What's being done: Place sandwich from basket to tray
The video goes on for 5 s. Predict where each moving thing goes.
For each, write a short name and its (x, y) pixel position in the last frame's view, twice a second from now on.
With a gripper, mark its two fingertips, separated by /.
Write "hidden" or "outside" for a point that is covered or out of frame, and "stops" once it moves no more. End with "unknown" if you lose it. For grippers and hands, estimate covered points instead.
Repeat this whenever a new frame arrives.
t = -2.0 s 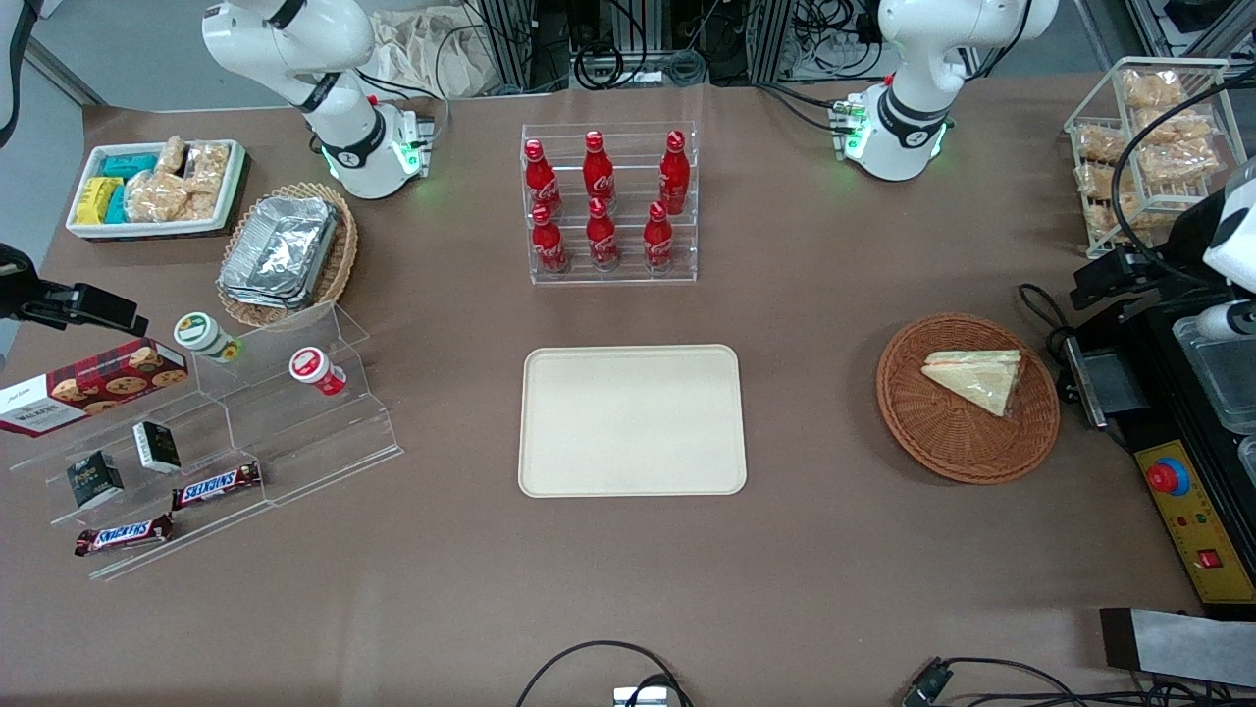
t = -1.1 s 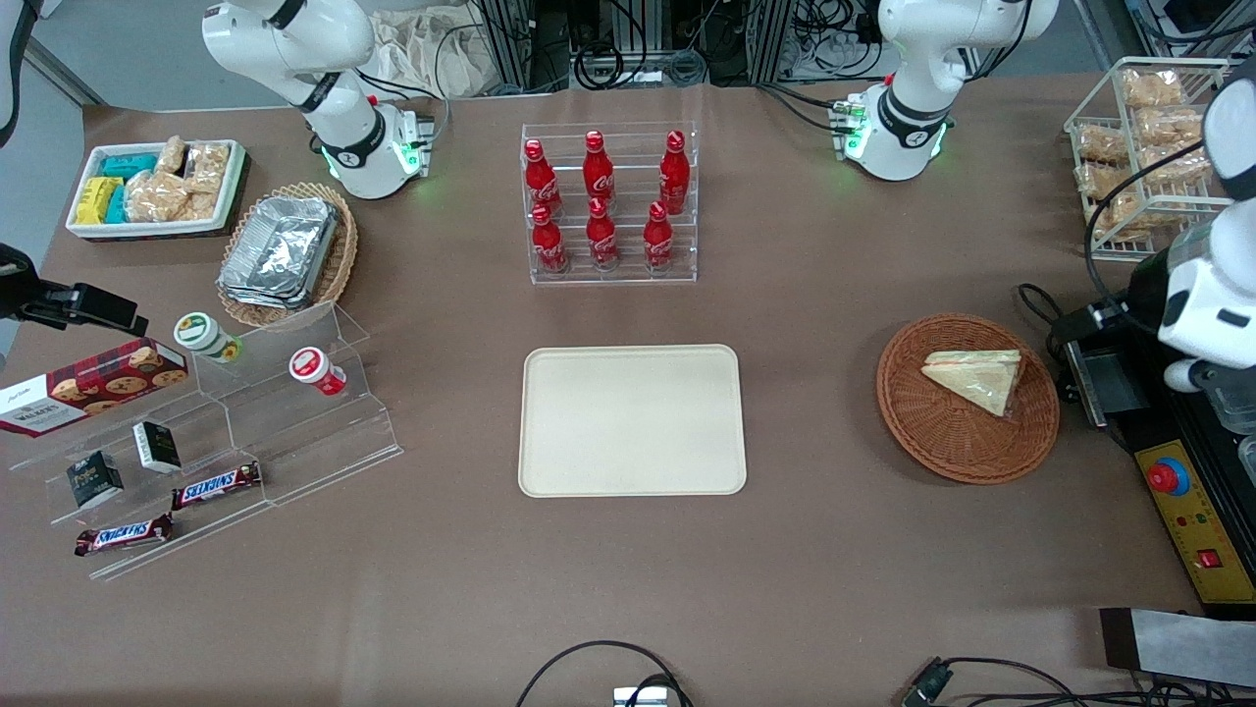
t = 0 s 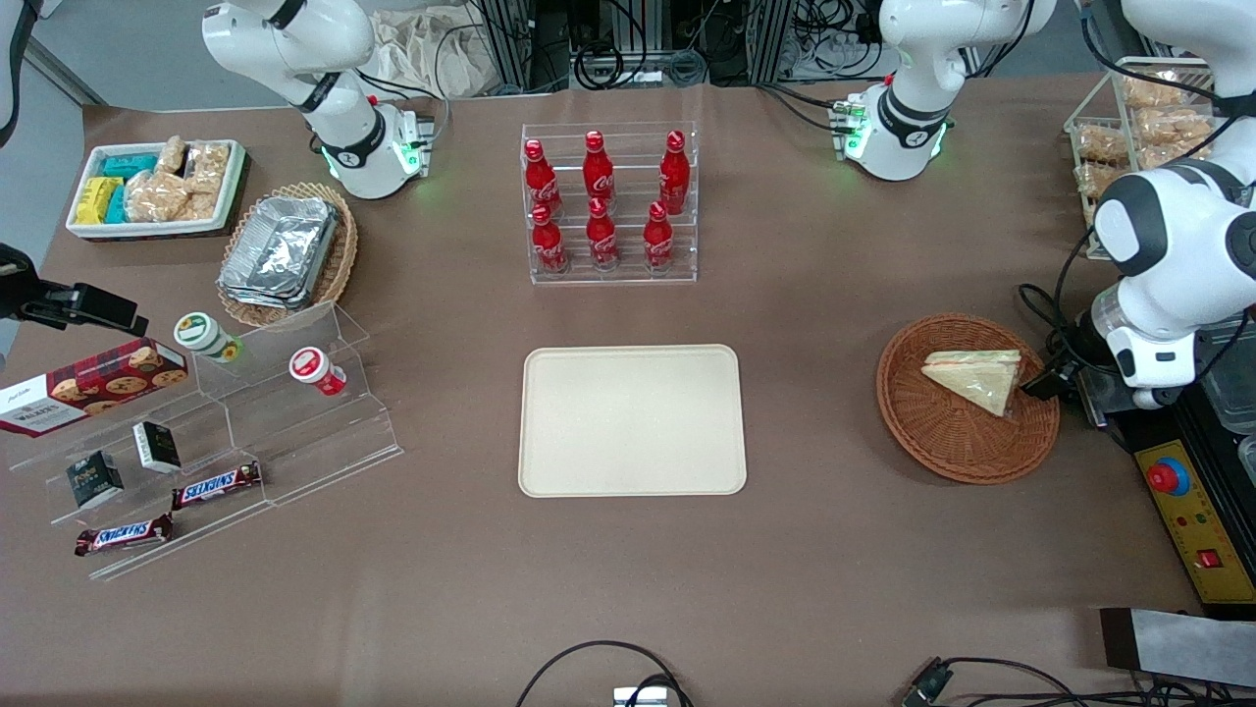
wrapped triangular sandwich: (977, 377) (977, 377) (977, 377) (977, 377) (977, 376) (975, 373) (975, 366) (962, 365) (905, 360) (849, 355) (789, 354)
gripper: (1028, 389)/(1057, 349) (1017, 381)/(1040, 341) (1009, 380)/(1030, 340) (1000, 384)/(1019, 345) (993, 382)/(1007, 353) (987, 380)/(994, 367) (994, 365)/(1002, 358) (979, 363)/(990, 359) (917, 358)/(929, 357) (855, 344)/(866, 343) (794, 342)/(804, 341)

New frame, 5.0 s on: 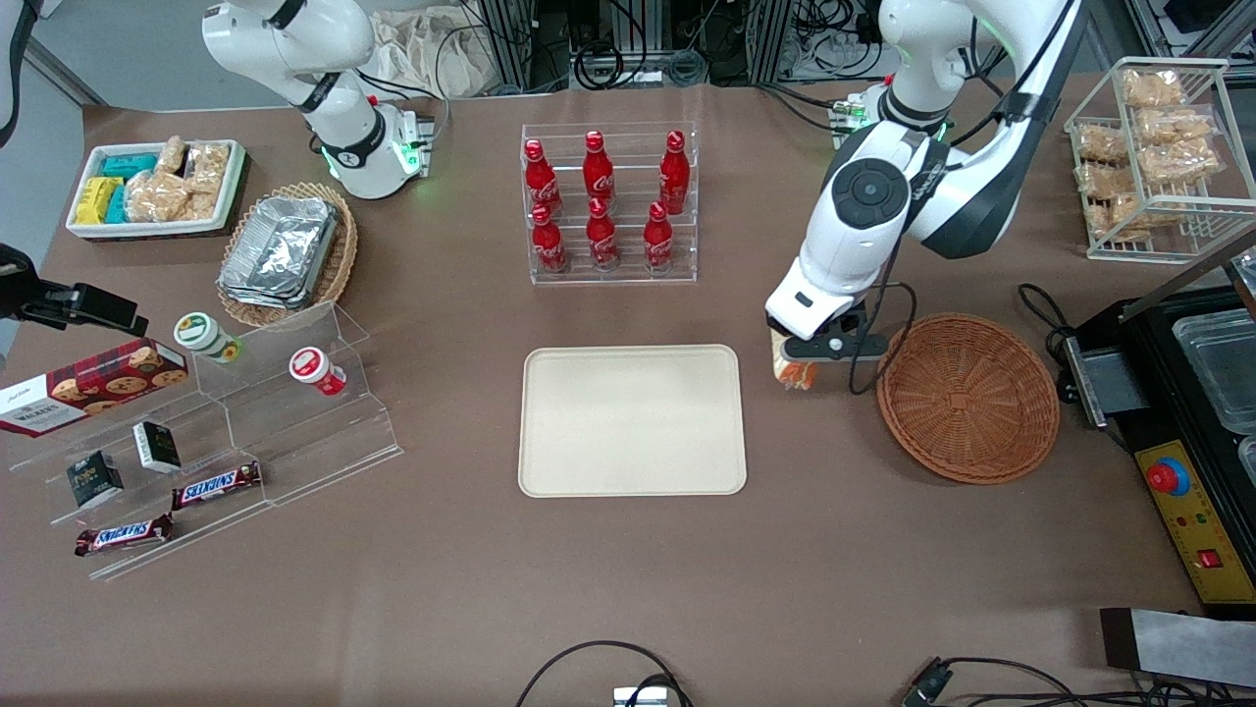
wrapped triangular sandwich: (793, 353) (752, 363) hidden hidden hidden hidden hidden hidden (701, 407) stops
gripper: (799, 341)/(809, 340) (754, 351)/(765, 351) (727, 376)/(737, 376) (715, 392)/(724, 392) (706, 400)/(716, 400) (702, 409)/(711, 408) (698, 410)/(709, 409) (688, 412)/(727, 408) (706, 426)/(762, 415) (743, 432)/(802, 415) (803, 440)/(865, 416)

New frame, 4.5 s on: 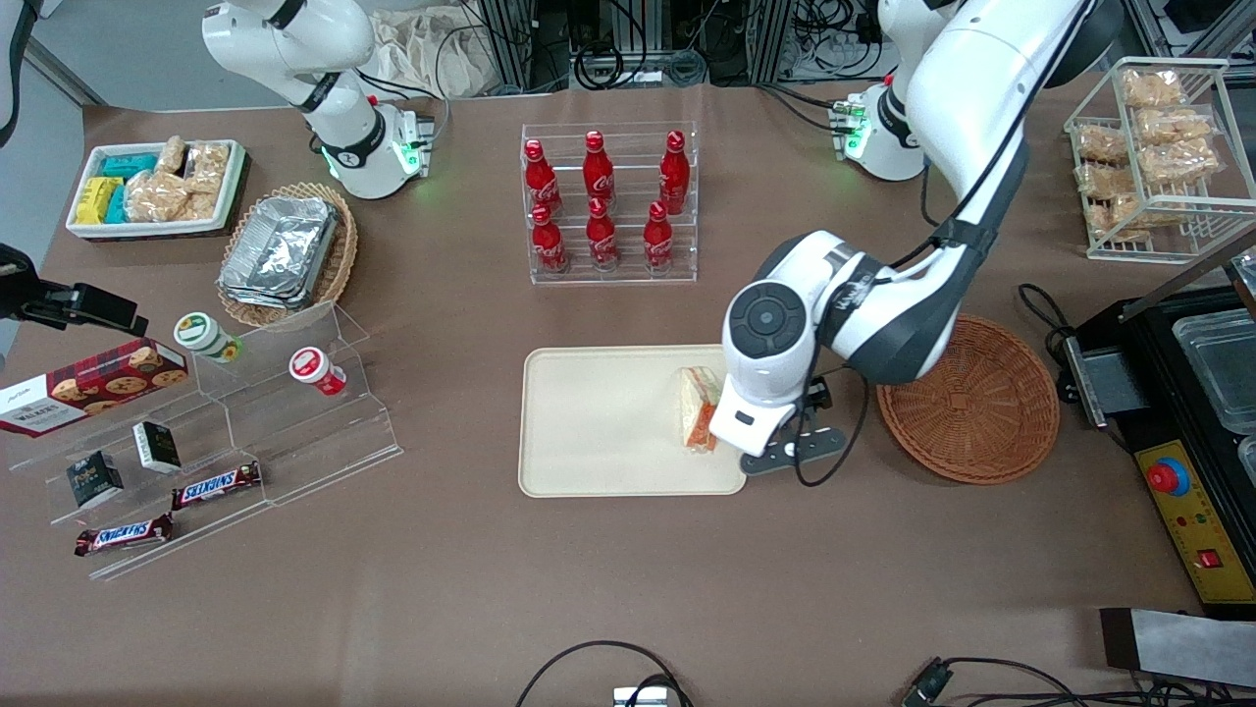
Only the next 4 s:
gripper: (745, 432)/(804, 415) (805, 440)/(868, 416) (877, 438)/(944, 411) (917, 427)/(987, 402) (1008, 390)/(1084, 370) (1071, 335)/(1153, 320) (1066, 283)/(1146, 271) (1056, 260)/(1137, 251) (1053, 257)/(1134, 248)

